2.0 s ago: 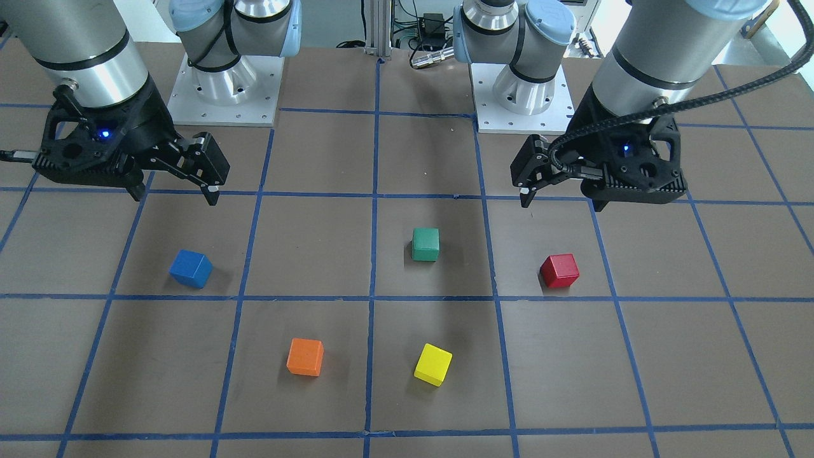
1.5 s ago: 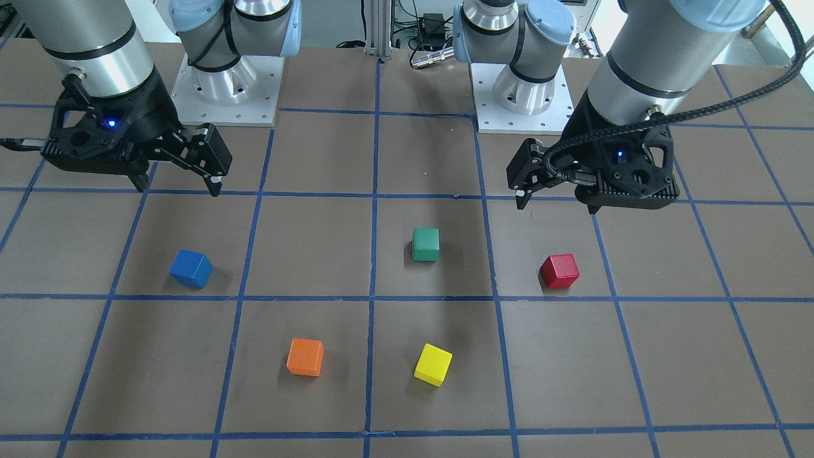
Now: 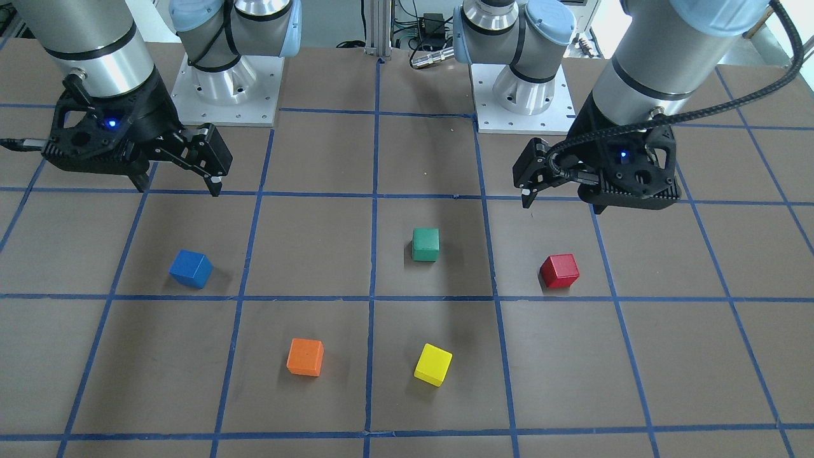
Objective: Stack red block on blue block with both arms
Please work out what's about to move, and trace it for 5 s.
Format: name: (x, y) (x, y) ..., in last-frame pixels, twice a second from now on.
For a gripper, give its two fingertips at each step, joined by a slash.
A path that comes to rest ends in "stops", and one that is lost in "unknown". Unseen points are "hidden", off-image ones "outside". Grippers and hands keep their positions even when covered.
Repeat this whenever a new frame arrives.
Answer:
red block: (560, 271) (560, 271) (560, 271) (561, 271) (565, 272) (569, 273) (532, 269) (463, 260) (401, 249) (361, 240) (351, 249)
robot's left gripper: (603, 214)/(539, 207) (644, 247)/(585, 241) (616, 272)/(567, 271) (583, 264)/(541, 268) (576, 263)/(537, 268) (577, 267)/(552, 270) (578, 278)/(551, 281) (498, 268)/(468, 267) (404, 239)/(375, 238) (371, 236)/(343, 235) (358, 251)/(331, 250)

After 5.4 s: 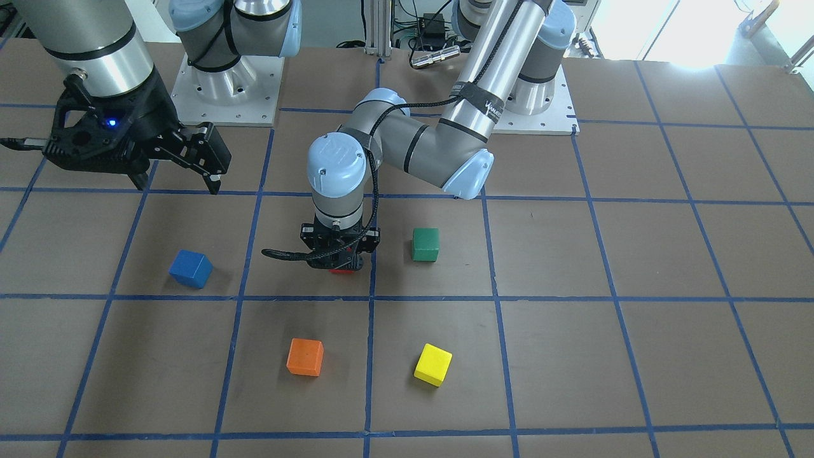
red block: (342, 257) (342, 257) (342, 257) (342, 257) (342, 257) (342, 257) (342, 257) (342, 257) (337, 256) (293, 252) (250, 247)
robot's left gripper: (355, 256)/(330, 254) (363, 254)/(322, 252) (386, 242)/(338, 241) (476, 228)/(422, 227) (555, 191)/(495, 188) (579, 173)/(519, 168) stops
robot's right gripper: (213, 188)/(148, 184) (213, 188)/(148, 184) (216, 188)/(151, 184) (233, 189)/(170, 186) (287, 206)/(230, 203) (326, 222)/(277, 222) (355, 245)/(308, 244) (365, 255)/(321, 250) (359, 257)/(324, 252) (342, 257)/(316, 254) (271, 247)/(241, 243)

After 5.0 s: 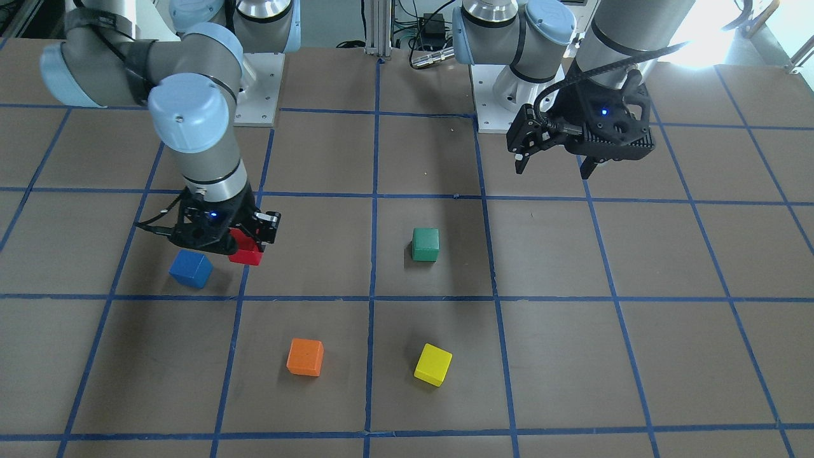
red block: (247, 247) (224, 250) (201, 253) (178, 256) stops
robot's right gripper: (265, 247)/(236, 243) (202, 248)/(172, 243) (192, 248)/(163, 244) (193, 256)/(164, 252) (194, 258)/(166, 254) (196, 260)/(166, 256) (197, 263)/(153, 256) (173, 245)/(117, 237) (189, 183)/(125, 178) (200, 183)/(136, 180) (209, 187)/(145, 184)

